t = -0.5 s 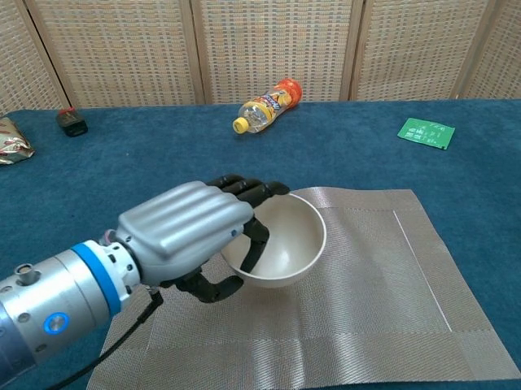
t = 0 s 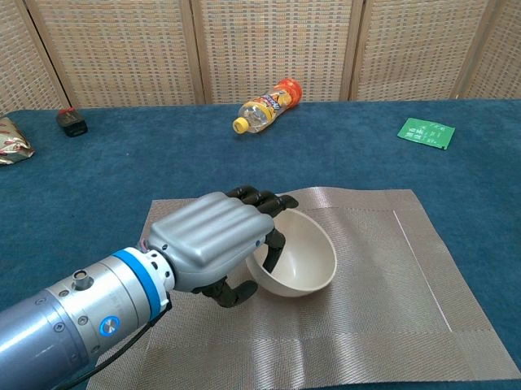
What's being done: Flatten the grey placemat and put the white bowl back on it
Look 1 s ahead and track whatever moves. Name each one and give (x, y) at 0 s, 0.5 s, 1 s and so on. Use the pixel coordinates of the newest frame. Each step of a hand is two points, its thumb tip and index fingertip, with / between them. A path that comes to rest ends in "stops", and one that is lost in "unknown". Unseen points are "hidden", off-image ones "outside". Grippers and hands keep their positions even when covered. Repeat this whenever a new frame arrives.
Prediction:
white bowl: (291, 252) (278, 256) (273, 258)
silver and black robot hand: (254, 286)/(267, 271) (194, 268)/(236, 200) outside

